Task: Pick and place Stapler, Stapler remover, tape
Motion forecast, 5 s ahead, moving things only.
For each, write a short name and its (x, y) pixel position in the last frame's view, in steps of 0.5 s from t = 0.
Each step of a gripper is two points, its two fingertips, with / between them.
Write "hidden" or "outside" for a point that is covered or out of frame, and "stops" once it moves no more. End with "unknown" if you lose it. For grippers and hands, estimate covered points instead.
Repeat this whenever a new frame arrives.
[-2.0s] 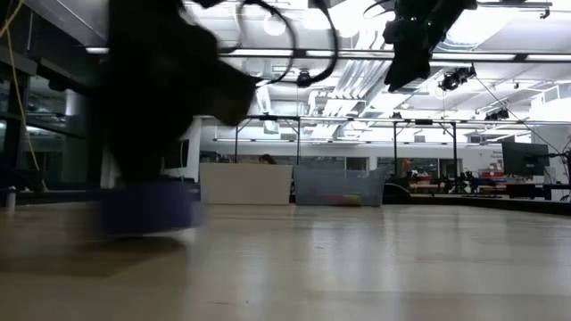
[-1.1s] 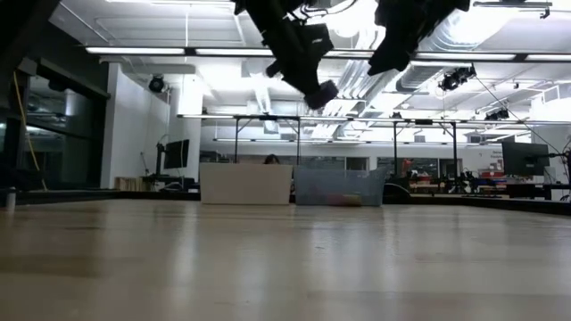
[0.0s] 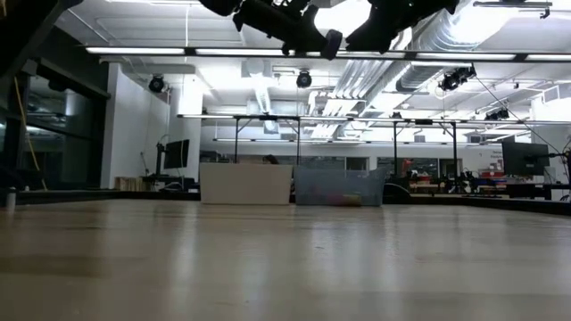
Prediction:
purple tape roll: (331, 45) (333, 36) (336, 28) (339, 28) (344, 39) (362, 54) (376, 67) (382, 72) (384, 72) (387, 73) (391, 72)
robot's left gripper: (330, 49)/(331, 48) (333, 39)/(335, 38) (337, 29)/(338, 28) (338, 29)/(339, 28) (330, 41)/(334, 35) (290, 63)/(292, 60) (291, 88)/(290, 82) (288, 95)/(287, 88) (249, 99)/(252, 91) (212, 93)/(217, 86) (181, 97)/(183, 89)
robot's right gripper: (346, 42)/(346, 49) (335, 25)/(334, 33) (330, 17)/(330, 23) (331, 22)/(331, 23) (337, 36)/(337, 38) (352, 51)/(353, 53) (368, 67)/(369, 69) (373, 72)/(373, 73) (376, 73)/(376, 74) (381, 74)/(381, 75) (383, 71)/(383, 73)

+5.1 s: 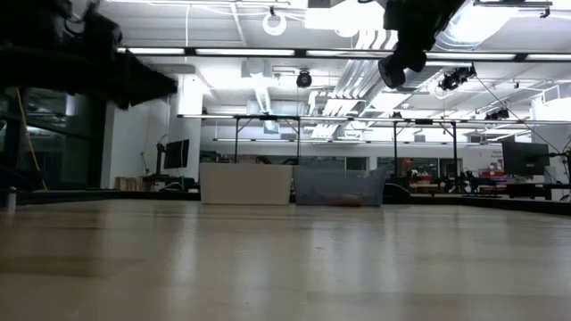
purple tape roll: (392, 72) (441, 70) (516, 29) hidden hidden hidden hidden hidden hidden hidden hidden
robot's left gripper: (177, 96)/(178, 88) (172, 67)/(163, 55) (168, 67)/(153, 54) (168, 69)/(153, 56) (168, 69)/(153, 56) (168, 69)/(153, 56) (168, 69)/(153, 56) (168, 70)/(153, 58) (168, 70)/(153, 58) (168, 72)/(153, 60) (167, 80)/(152, 69)
robot's right gripper: (386, 72)/(386, 74) (437, 70)/(437, 73) (513, 22)/(514, 26) outside outside outside outside outside (452, 57)/(477, 66) (390, 74)/(400, 89) (411, 105)/(415, 122)

